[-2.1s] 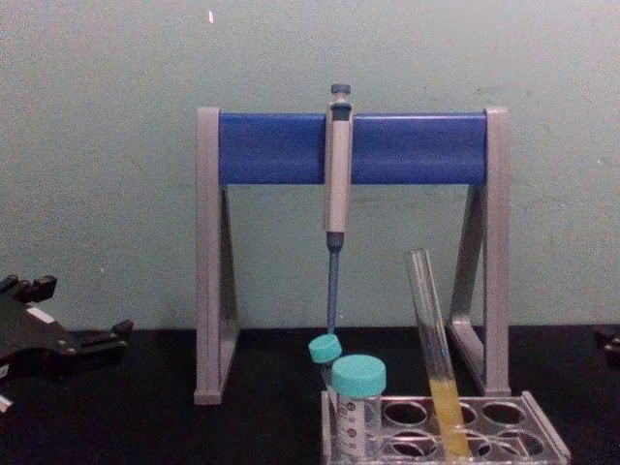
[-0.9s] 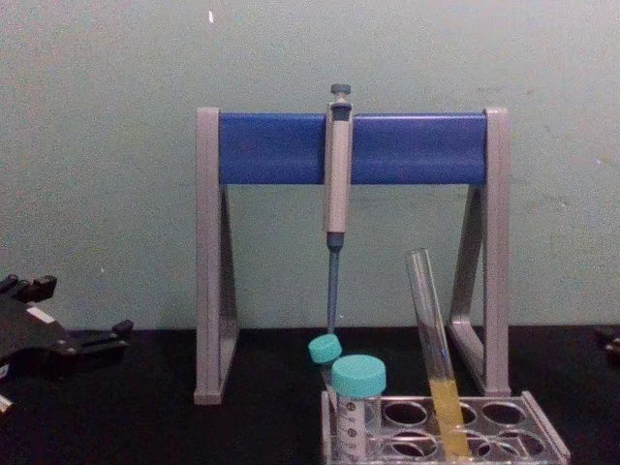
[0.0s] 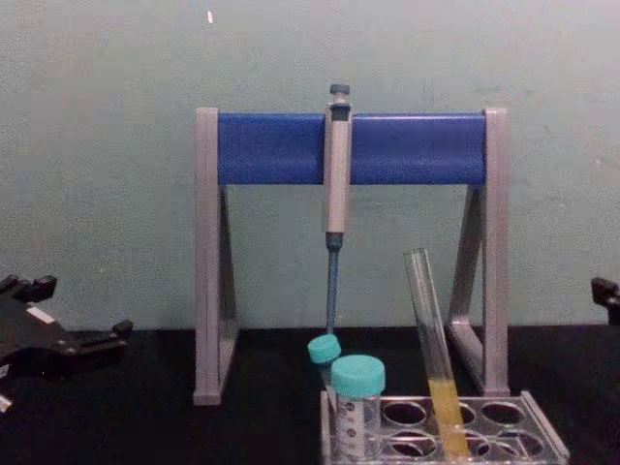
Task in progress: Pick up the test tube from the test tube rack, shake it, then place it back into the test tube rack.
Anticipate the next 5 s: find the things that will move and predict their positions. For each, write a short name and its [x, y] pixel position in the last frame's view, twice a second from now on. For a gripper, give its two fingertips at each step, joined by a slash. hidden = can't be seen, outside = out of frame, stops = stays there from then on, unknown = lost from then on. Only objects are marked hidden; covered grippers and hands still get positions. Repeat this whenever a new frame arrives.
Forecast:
glass test tube with yellow liquid: [440, 366] [440, 366] [440, 366] [440, 366] [440, 366] [440, 366] [441, 366] [442, 365] [444, 360] [455, 304] [486, 217]
robot's right gripper: [599, 287]/outside [517, 264]/[582, 214] [432, 298]/[494, 259] [396, 322]/[457, 287] [393, 329]/[453, 293] [393, 330]/[453, 293] [402, 323]/[442, 299] [418, 315]/[432, 306] [418, 315]/[432, 307] [431, 264]/[446, 257] [483, 141]/[500, 136]

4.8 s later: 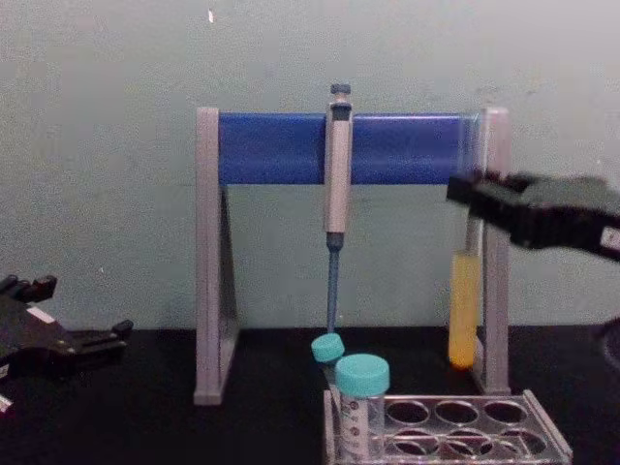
glass test tube with yellow liquid: [467, 240] [514, 183] [475, 197] [491, 238] [560, 234] [563, 244] [548, 261] [534, 267] [528, 225] [493, 254] [527, 253]
robot's right gripper: [454, 188]/[470, 182] [506, 130]/[523, 125] [474, 134]/[490, 129] [464, 175]/[476, 169] [551, 194]/[565, 183] [516, 156]/[532, 149] [453, 178]/[466, 173] [531, 214]/[543, 204] [515, 172]/[532, 165] [444, 172]/[459, 168] [520, 210]/[534, 203]

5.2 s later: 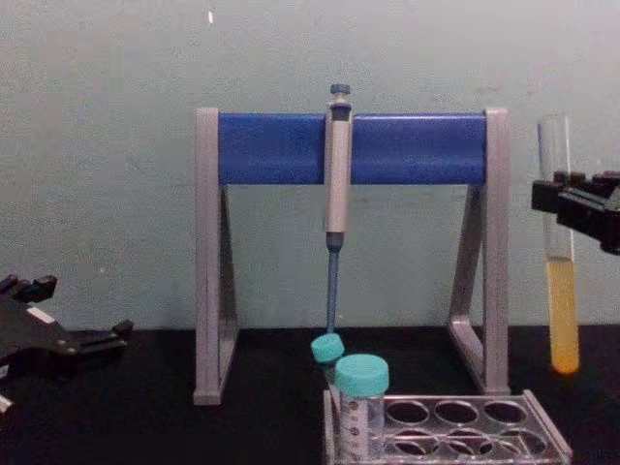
glass test tube with yellow liquid: [559, 244] [495, 217] [458, 234] [486, 252] [484, 255] [479, 261] [466, 281] [457, 301] [450, 324] [449, 337] [447, 346]
robot's right gripper: [538, 190]/[554, 183] [487, 163]/[503, 158] [446, 167]/[459, 163] [527, 170]/[540, 165] [489, 189]/[503, 183] [470, 202]/[484, 196] [455, 225]/[469, 219] [446, 246]/[459, 239] [437, 269]/[450, 262] [436, 282]/[449, 275] [433, 290]/[446, 282]

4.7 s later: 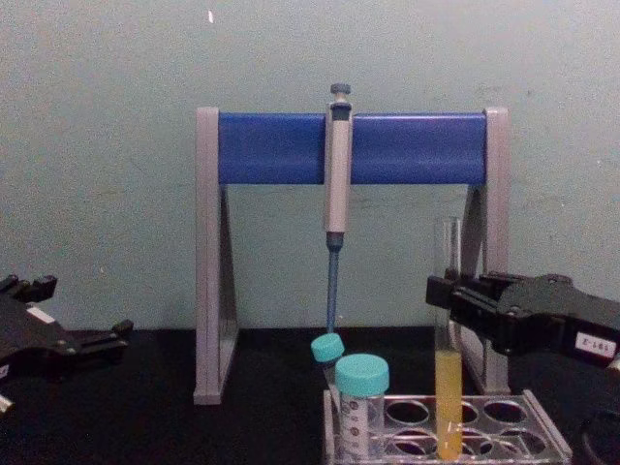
glass test tube with yellow liquid: [449, 340] [446, 350] [445, 359] [446, 366] stops
robot's right gripper: [435, 285]/[448, 278] [431, 295]/[444, 288] [427, 311]/[440, 303] [428, 315]/[441, 307] [428, 315]/[441, 307] [413, 322]/[449, 301] [405, 329]/[459, 296] [405, 320]/[459, 287] [459, 221]/[524, 199] [523, 274]/[596, 254] [533, 350]/[604, 331]

